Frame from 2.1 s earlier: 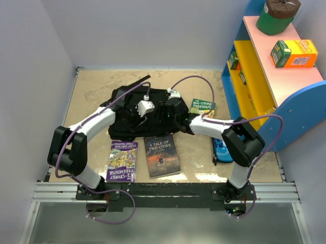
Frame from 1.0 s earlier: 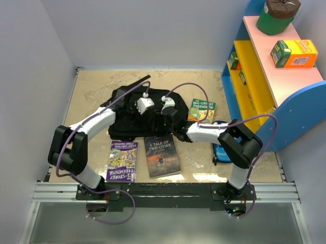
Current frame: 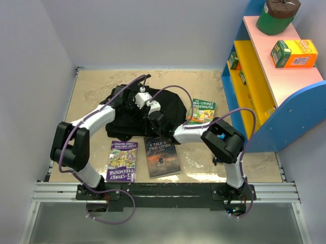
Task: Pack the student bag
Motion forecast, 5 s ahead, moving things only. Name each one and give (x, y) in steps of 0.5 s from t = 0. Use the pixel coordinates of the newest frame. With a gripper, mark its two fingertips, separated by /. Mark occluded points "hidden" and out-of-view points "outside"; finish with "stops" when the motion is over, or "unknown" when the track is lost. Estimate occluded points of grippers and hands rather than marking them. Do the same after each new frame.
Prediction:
black backpack: (144, 112) (144, 113) (144, 114) (144, 115) (144, 114) (144, 114) (144, 111) (145, 107) (146, 111) (147, 117) (147, 121)
robot's left gripper: (137, 116)/(137, 116) (136, 116)/(136, 116) (136, 103)/(136, 103) (135, 97)/(135, 98) (134, 94)/(137, 96) (104, 105)/(110, 108) (113, 124)/(113, 124) (116, 90)/(116, 90) (122, 100)/(123, 100) (127, 99)/(128, 100) (120, 107)/(124, 109)
robot's right gripper: (143, 127)/(143, 126) (144, 129)/(144, 129) (144, 131)/(144, 131) (144, 132)/(144, 132) (140, 132)/(146, 130) (166, 95)/(180, 95) (179, 112)/(181, 112) (171, 104)/(171, 104) (153, 131)/(153, 131) (154, 138)/(164, 136) (166, 139)/(167, 139)

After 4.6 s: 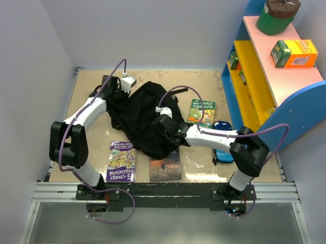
black backpack: (147, 118) (148, 121) (151, 120) (152, 118) (153, 117) (154, 116) stops
robot's left gripper: (126, 104)/(127, 104) (120, 108)/(125, 111) (131, 111)/(134, 116) (114, 104)/(120, 107) (145, 126)/(148, 131) (153, 133)/(153, 133) (150, 121)/(150, 121) (146, 129)/(146, 132) (145, 136)/(145, 140) (143, 135)/(143, 144) (145, 132)/(145, 138)
robot's right gripper: (158, 139)/(165, 137) (165, 140)/(169, 139) (172, 139)/(175, 139) (175, 133)/(176, 133) (172, 128)/(176, 128) (177, 135)/(181, 136) (180, 138)/(182, 139) (179, 137)/(181, 137) stops

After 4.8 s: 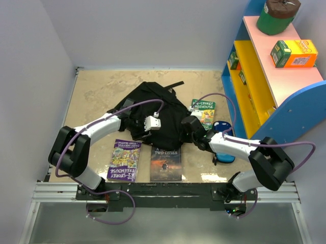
robot's left gripper: (144, 131)/(145, 138) (146, 134)/(146, 134) (147, 129)/(147, 129) (149, 127)/(149, 127) (149, 124)/(150, 124) (150, 124)/(150, 124) (150, 124)/(150, 124) (147, 123)/(147, 123) (149, 122)/(149, 122) (153, 125)/(153, 126) (154, 128)/(154, 128)
robot's right gripper: (180, 135)/(182, 136) (177, 132)/(183, 132) (163, 124)/(172, 119) (153, 140)/(159, 132) (145, 143)/(153, 140) (149, 135)/(157, 134) (151, 133)/(152, 133) (161, 131)/(161, 131) (152, 136)/(161, 136) (147, 130)/(156, 131) (156, 129)/(158, 130)

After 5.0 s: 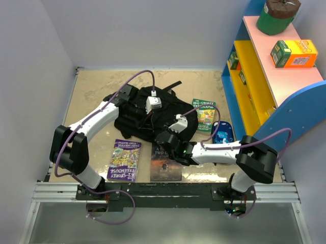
black backpack: (156, 114) (155, 115) (153, 115) (153, 116) (152, 116) (155, 119) (158, 122) stops
robot's left gripper: (154, 128)/(154, 128) (154, 128)/(154, 128) (156, 129)/(156, 129) (155, 132)/(155, 132) (152, 131)/(152, 131) (151, 135)/(151, 135) (151, 136)/(151, 136) (151, 136)/(151, 136) (151, 135)/(151, 135) (150, 134)/(150, 134) (149, 133)/(149, 133)
robot's right gripper: (157, 129)/(158, 130) (171, 133)/(171, 133) (163, 128)/(169, 129) (164, 131)/(166, 131) (168, 139)/(169, 139) (164, 128)/(169, 126) (153, 137)/(159, 130) (151, 142)/(156, 133) (149, 145)/(153, 136) (147, 143)/(151, 134) (150, 137)/(150, 137)

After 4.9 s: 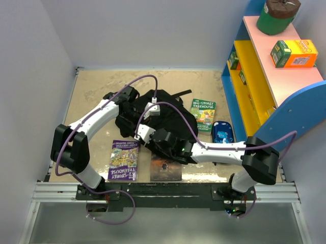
black backpack: (158, 120) (158, 116) (158, 113) (157, 115) (158, 116) stops
robot's left gripper: (149, 134)/(149, 134) (151, 131)/(151, 131) (151, 121)/(151, 121) (150, 128)/(150, 128) (147, 125)/(148, 129) (148, 138)/(148, 141) (151, 135)/(150, 141) (152, 139)/(152, 142) stops
robot's right gripper: (150, 137)/(150, 137) (151, 141)/(151, 141) (150, 155)/(150, 155) (158, 136)/(158, 136) (163, 147)/(163, 147) (160, 148)/(165, 146) (162, 147)/(169, 143) (158, 164)/(166, 160) (152, 158)/(163, 155) (150, 150)/(159, 149) (159, 150)/(159, 150)

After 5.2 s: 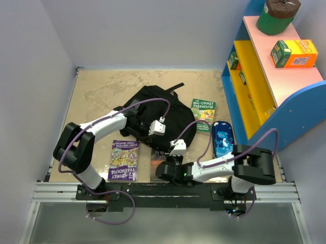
black backpack: (160, 116) (160, 117) (160, 118) (160, 119) (160, 119) (159, 119) (158, 119) (156, 118) (152, 111) (143, 104) (140, 102)
robot's left gripper: (152, 141)/(152, 142) (152, 140)/(152, 141) (154, 141)/(153, 142) (154, 142)/(154, 143) (154, 142)/(154, 144) (155, 143)/(154, 147) (163, 146)/(162, 152) (161, 148)/(161, 148) (151, 130)/(151, 130) (136, 113)/(137, 116) (149, 121)/(150, 133)
robot's right gripper: (168, 154)/(168, 154) (168, 154)/(170, 154) (152, 154)/(162, 151) (154, 153)/(159, 152) (164, 154)/(164, 154) (168, 155)/(168, 155) (166, 155)/(166, 155) (173, 150)/(173, 150) (173, 138)/(173, 138) (159, 128)/(159, 128) (157, 130)/(157, 130)

